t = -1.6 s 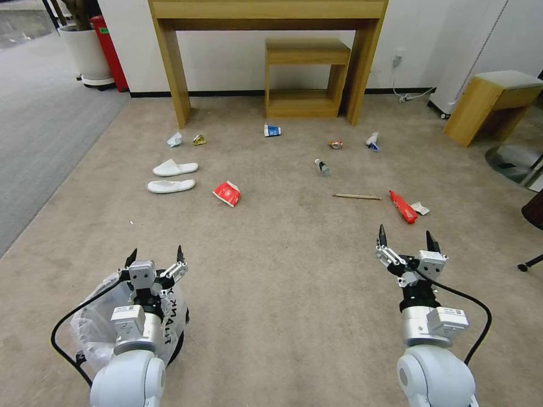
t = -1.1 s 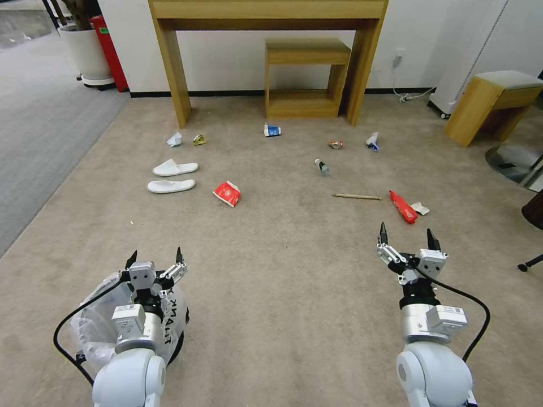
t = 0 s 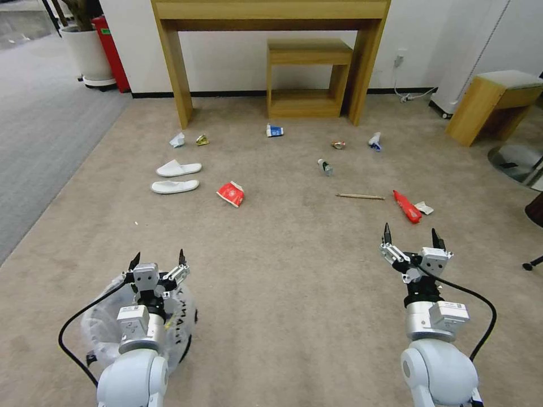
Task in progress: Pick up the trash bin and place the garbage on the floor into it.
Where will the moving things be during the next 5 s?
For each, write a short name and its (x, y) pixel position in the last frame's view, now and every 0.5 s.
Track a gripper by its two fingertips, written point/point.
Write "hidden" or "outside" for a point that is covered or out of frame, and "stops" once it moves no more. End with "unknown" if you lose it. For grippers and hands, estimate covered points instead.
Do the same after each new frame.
trash bin with plastic liner: (139, 327) (165, 328) (191, 329) (191, 329) (197, 329) (220, 329) stops
white slipper: (175, 187) (188, 186) (201, 186) (201, 186) (204, 186) (216, 186) stops
robot's left gripper: (142, 257)/(184, 253) (140, 257)/(183, 252) (140, 257)/(182, 253) (138, 258)/(180, 253) (139, 258)/(181, 253) (134, 258)/(176, 253) (133, 263)/(176, 257) (140, 287)/(181, 279) (160, 309)/(199, 303) (160, 322)/(199, 316) (162, 328)/(200, 321)
robot's right gripper: (433, 231)/(387, 226) (433, 231)/(386, 226) (431, 230)/(384, 224) (431, 229)/(384, 224) (433, 231)/(385, 225) (433, 230)/(386, 224) (437, 230)/(389, 225) (443, 230)/(394, 224) (445, 232)/(396, 226) (444, 233)/(395, 226) (439, 233)/(392, 227)

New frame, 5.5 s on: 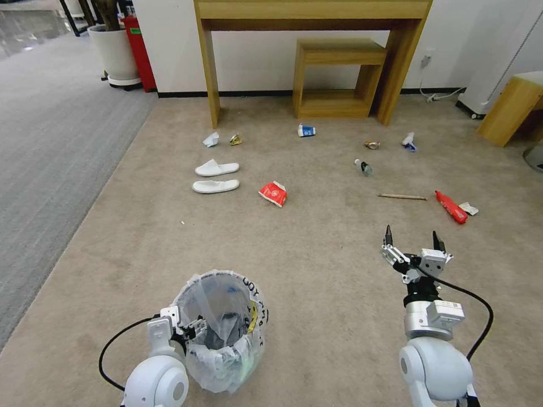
trash bin with plastic liner: (218, 331) (219, 331) (221, 332) (226, 332) (226, 328) (222, 323) (217, 311) (216, 303) stops
white slipper: (216, 186) (216, 186) (216, 186) (217, 187) (217, 186) (215, 186) (215, 186) (216, 186) (218, 186) (236, 186) (256, 186)
robot's left gripper: (164, 329)/(201, 321) (171, 329)/(203, 321) (183, 327)/(195, 324) (190, 326)/(193, 325) (189, 320)/(193, 319) (187, 311)/(187, 311) (184, 300)/(185, 300) (182, 293)/(182, 292) stops
robot's right gripper: (434, 234)/(388, 228) (434, 234)/(388, 228) (433, 234)/(388, 228) (433, 236)/(388, 231) (432, 237)/(387, 232) (432, 238)/(387, 233) (434, 239)/(388, 235) (440, 237)/(393, 232) stops

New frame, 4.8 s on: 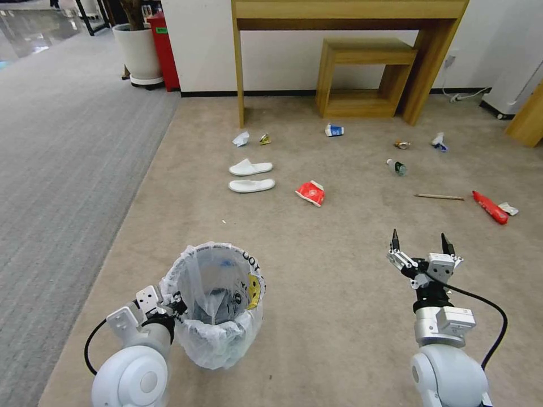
white slipper: (252, 186) (261, 185) (270, 185) (276, 189) (276, 200) (276, 215) (277, 232) (279, 249) (281, 265) (282, 284) (282, 289)
robot's right gripper: (443, 236)/(395, 232) (441, 234)/(394, 230) (440, 232)/(393, 228) (438, 229)/(391, 226) (438, 229)/(391, 227) (437, 230)/(390, 227) (437, 229)/(389, 227) stops

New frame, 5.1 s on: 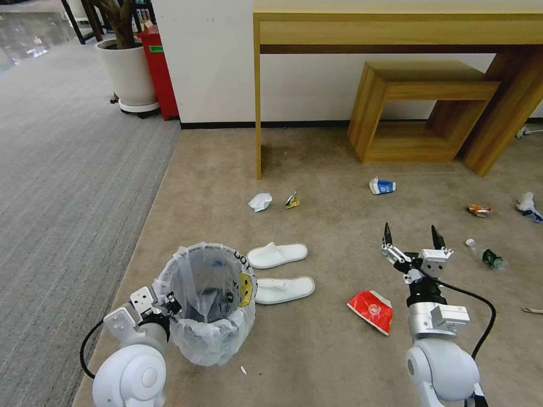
white slipper: (282, 290) (289, 289) (297, 289) (305, 289) (308, 292) (309, 298) (309, 304) (309, 309) stops
robot's right gripper: (433, 228)/(386, 226) (433, 228)/(387, 226) (434, 227)/(387, 225) (434, 227)/(387, 226) (433, 229)/(387, 227) (433, 229)/(386, 228) (431, 230)/(385, 228) (431, 229)/(385, 227) (430, 225)/(385, 224) (409, 247)/(370, 244) (372, 296)/(344, 279)

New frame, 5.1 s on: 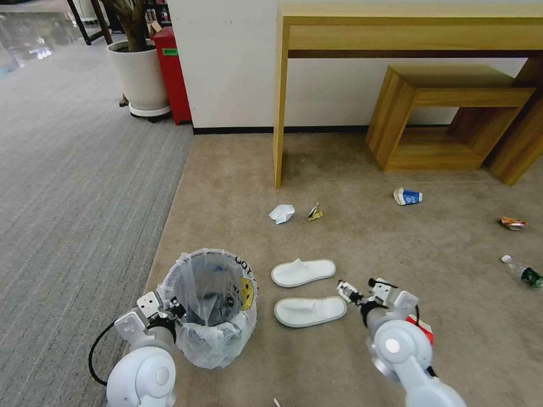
white slipper: (310, 311) (310, 311) (310, 311) (310, 311) (310, 311) (309, 311) (308, 310) (308, 309) (311, 306) (311, 305) (310, 298)
robot's right gripper: (367, 300)/(339, 282) (342, 312)/(318, 291) (328, 320)/(306, 299) (322, 318)/(301, 298) (320, 320)/(301, 303) (311, 318)/(293, 303) (304, 314)/(292, 305) (306, 312)/(299, 307) (315, 304)/(311, 302) (311, 310)/(306, 307) (307, 305)/(307, 305)

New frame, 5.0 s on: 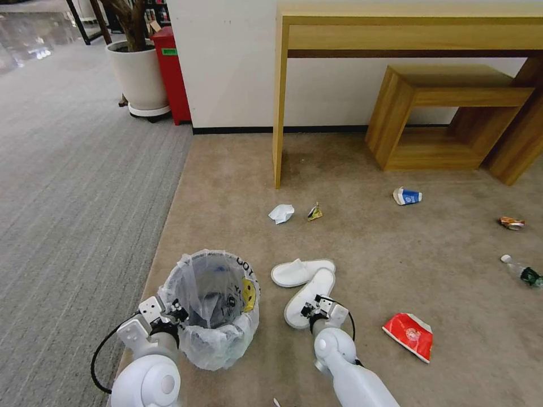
white slipper: (310, 298) (310, 244) (280, 249) (251, 254) (221, 259) (212, 273) (209, 277) (211, 286) (209, 299) stops
robot's right gripper: (307, 305)/(307, 305) (308, 254)/(307, 254) (283, 209)/(283, 209) (245, 252)/(245, 252) (228, 278)/(228, 278) (221, 293)/(221, 293) (218, 288)/(213, 294) (228, 279)/(211, 302) (230, 276)/(206, 307) (261, 231)/(232, 246) (339, 207)/(308, 209)

